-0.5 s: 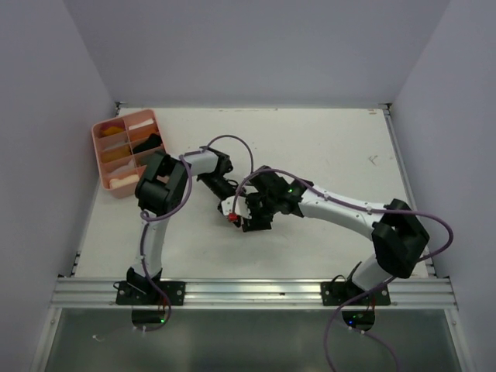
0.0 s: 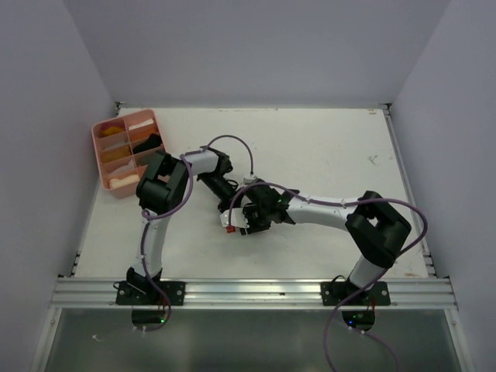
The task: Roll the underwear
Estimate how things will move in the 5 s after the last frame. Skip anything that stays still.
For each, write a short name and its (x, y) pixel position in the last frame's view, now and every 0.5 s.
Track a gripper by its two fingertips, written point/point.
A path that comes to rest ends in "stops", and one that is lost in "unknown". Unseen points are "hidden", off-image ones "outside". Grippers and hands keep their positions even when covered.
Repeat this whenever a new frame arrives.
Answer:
pale pink underwear: hidden hidden (235, 212) (235, 214) hidden hidden hidden (226, 203) (198, 165) hidden (157, 164)
robot's left gripper: (240, 225)/(240, 226) (225, 202)/(227, 208) (189, 175)/(196, 193) (223, 207)/(220, 228) (230, 208)/(228, 224) (233, 209)/(230, 221) (233, 217)/(233, 219) (226, 220)/(226, 222) (194, 166)/(194, 169) (147, 145)/(149, 148) (148, 162)/(150, 164)
robot's right gripper: (251, 227)/(249, 220) (241, 218)/(240, 213) (237, 216)/(236, 212) (235, 216)/(235, 213) (235, 219)/(234, 217) (236, 220)/(236, 218) (239, 219)/(239, 217) (258, 181)/(262, 176) (259, 188)/(265, 182) (259, 190)/(265, 183) (260, 192)/(266, 185)

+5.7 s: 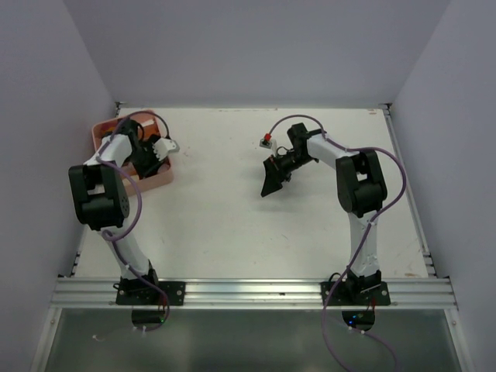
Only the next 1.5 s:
robot's left gripper: (154, 175)/(155, 177) (152, 168)/(156, 175) (148, 140)/(154, 150) (190, 144)/(205, 164)
robot's right gripper: (262, 195)/(267, 188) (262, 194)/(267, 187) (262, 194)/(268, 188) (275, 180)/(288, 167)

